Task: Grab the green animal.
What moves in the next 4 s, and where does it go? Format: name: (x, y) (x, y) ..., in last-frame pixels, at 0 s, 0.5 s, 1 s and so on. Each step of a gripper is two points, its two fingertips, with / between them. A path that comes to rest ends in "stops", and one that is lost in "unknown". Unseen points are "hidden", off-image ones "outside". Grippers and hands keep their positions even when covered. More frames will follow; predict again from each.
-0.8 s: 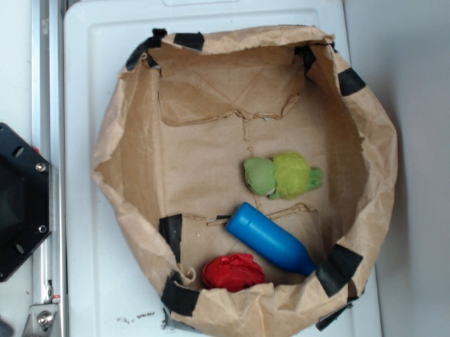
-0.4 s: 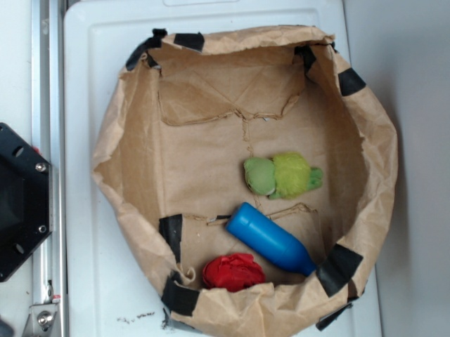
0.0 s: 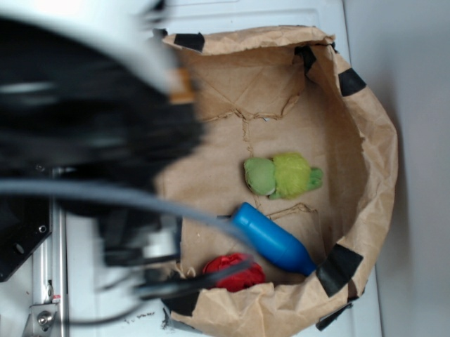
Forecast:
green plush animal: (282, 176) (282, 176) (282, 176) (282, 176) (282, 176) (282, 176) (286, 153) (291, 125) (297, 97)
blue plastic bottle: (271, 240) (271, 240) (271, 240) (270, 240) (265, 244) (255, 255) (252, 258) stops
red crumpled paper ball: (233, 274) (233, 274) (233, 274) (234, 272) (229, 271) (212, 276) stops
black robot gripper: (151, 91)/(141, 207) (265, 108)/(255, 208) (324, 119)/(315, 206) (297, 129)/(289, 204) (282, 141)/(275, 203) (288, 150)/(281, 199) (294, 128)/(288, 178) (301, 98)/(294, 153) (308, 68)/(300, 128)

